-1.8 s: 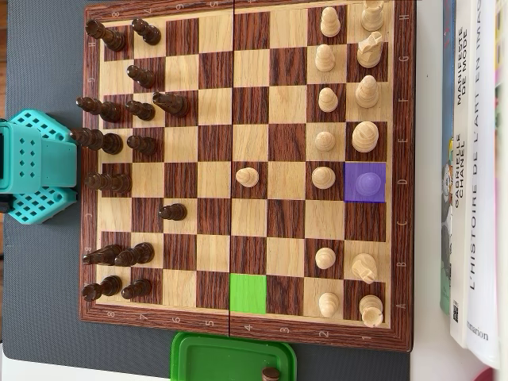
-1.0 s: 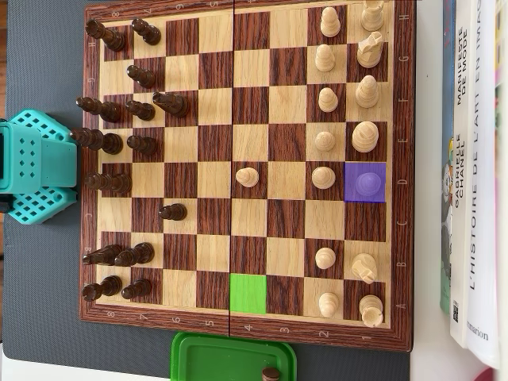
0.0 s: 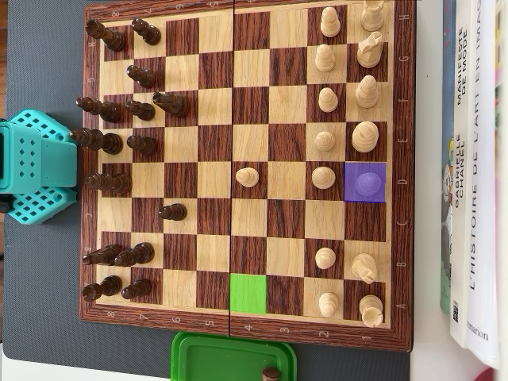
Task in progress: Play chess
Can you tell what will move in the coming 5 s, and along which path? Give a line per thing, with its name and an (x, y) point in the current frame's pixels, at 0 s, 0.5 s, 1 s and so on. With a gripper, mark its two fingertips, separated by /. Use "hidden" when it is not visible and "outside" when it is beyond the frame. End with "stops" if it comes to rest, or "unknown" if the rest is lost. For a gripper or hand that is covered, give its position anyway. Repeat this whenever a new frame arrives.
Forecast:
gripper: outside outside outside outside outside outside (202, 106)/(204, 128) (228, 147)/(229, 166) (310, 176)/(309, 197) (344, 187)/(343, 207) (367, 189)/(366, 209)

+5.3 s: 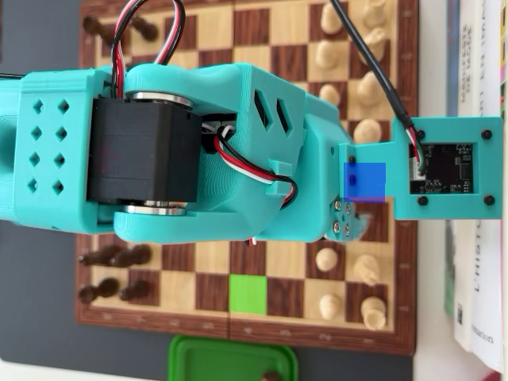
white chess queen: hidden (367, 183) (367, 183) (367, 183) hidden hidden (361, 202) hidden hidden (217, 310) (225, 302)
gripper: (368, 178)/(367, 197) (368, 165)/(368, 184) (380, 166)/(380, 185) (375, 168)/(374, 186) (382, 168)/(381, 186) (381, 168)/(381, 172) (374, 178)/(373, 182) (337, 218)/(336, 223) (263, 280)/(262, 283) (234, 301)/(233, 304) (236, 297)/(234, 301)

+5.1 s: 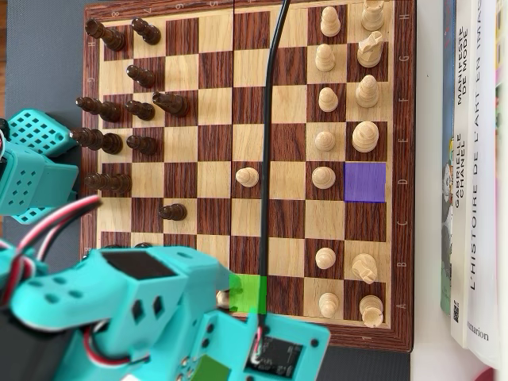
white chess queen: (227, 300) (234, 299) (241, 298) (244, 298) (245, 298) (243, 297) stops
gripper: (239, 289)/(237, 292) (257, 286)/(256, 290) (254, 292)/(253, 295) (255, 293)/(254, 296) (255, 293)/(254, 296) (253, 293)/(250, 300) (247, 294)/(244, 301) (244, 291)/(241, 298) (244, 290)/(240, 303) (252, 295)/(244, 315) (247, 314)/(238, 337)

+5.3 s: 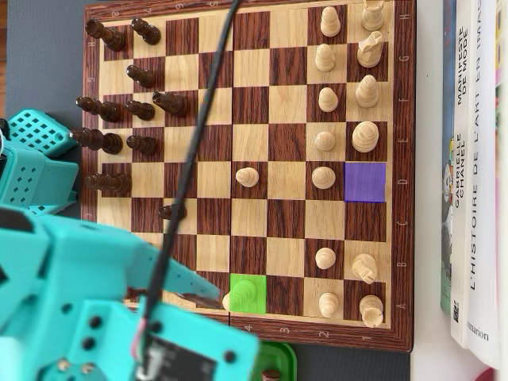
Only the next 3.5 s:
gripper: (218, 300)/(210, 325) (225, 196)/(222, 225) (193, 143)/(191, 181) outside outside outside outside outside

